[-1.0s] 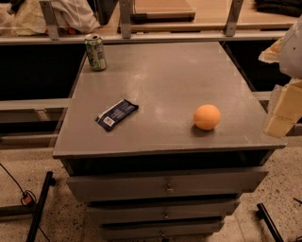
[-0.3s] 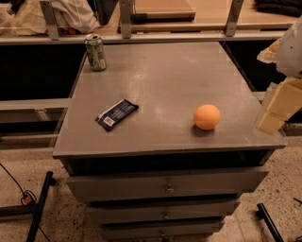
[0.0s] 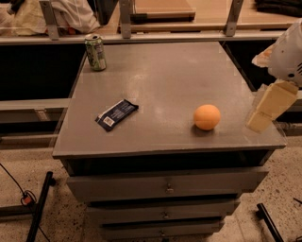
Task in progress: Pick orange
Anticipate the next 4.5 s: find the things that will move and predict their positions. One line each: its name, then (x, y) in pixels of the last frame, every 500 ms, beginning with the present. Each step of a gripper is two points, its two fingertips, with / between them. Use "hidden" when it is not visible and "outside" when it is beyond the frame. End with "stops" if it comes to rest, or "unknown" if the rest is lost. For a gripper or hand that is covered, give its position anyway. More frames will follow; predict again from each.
orange: (207, 117) (207, 117) (207, 117) (207, 117) (207, 117) (207, 117) (207, 117) (207, 117) (206, 117) (201, 114)
robot gripper: (251, 132)/(253, 61) (239, 128)/(247, 67) (231, 130)/(243, 74) (225, 133)/(240, 80) (219, 135)/(234, 85) (213, 136)/(228, 90) (209, 137)/(222, 95) (205, 137)/(216, 99) (197, 130)/(204, 107) (194, 126)/(200, 103)

